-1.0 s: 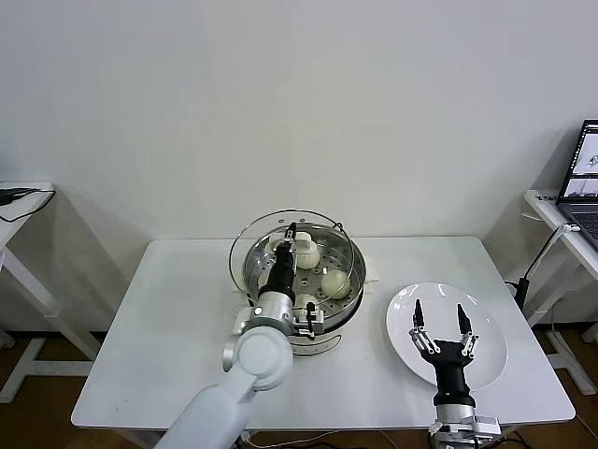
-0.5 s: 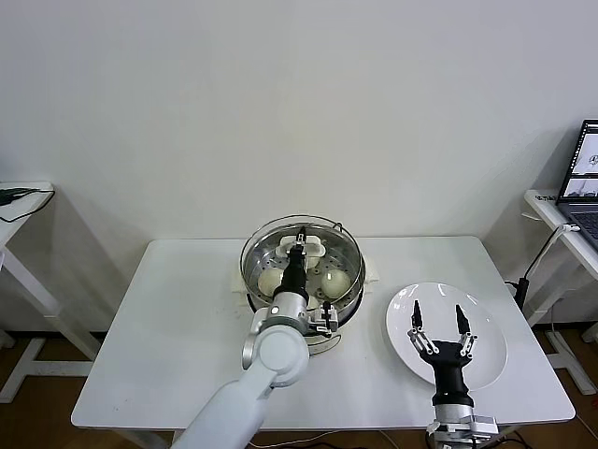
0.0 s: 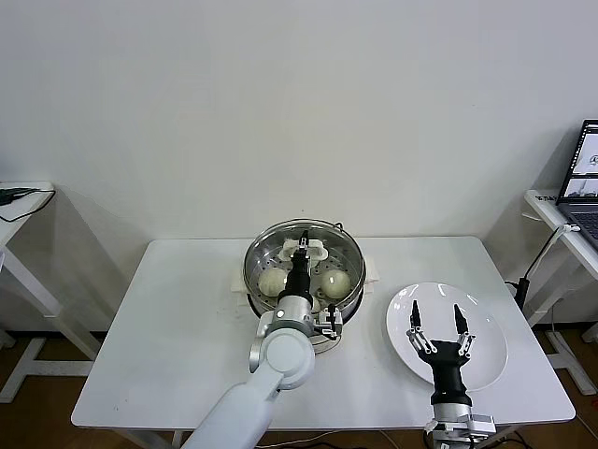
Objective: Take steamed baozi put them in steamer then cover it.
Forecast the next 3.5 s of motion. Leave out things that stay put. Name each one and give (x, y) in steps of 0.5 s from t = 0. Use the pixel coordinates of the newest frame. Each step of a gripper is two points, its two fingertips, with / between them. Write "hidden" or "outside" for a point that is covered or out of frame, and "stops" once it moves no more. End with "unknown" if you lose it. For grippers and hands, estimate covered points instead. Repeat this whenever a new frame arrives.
robot's left gripper: (306, 230)/(306, 234) (308, 234)/(309, 238) (309, 237)/(309, 240) (307, 239)/(307, 246) (294, 235)/(297, 257) (222, 229)/(254, 256) (174, 265)/(217, 280) (158, 281)/(202, 293)
robot's right gripper: (461, 308)/(420, 303) (460, 309)/(419, 304) (458, 308)/(417, 304) (456, 308)/(416, 303) (452, 306)/(412, 302) (457, 303)/(416, 299) (461, 296)/(419, 293) (460, 293)/(417, 291)

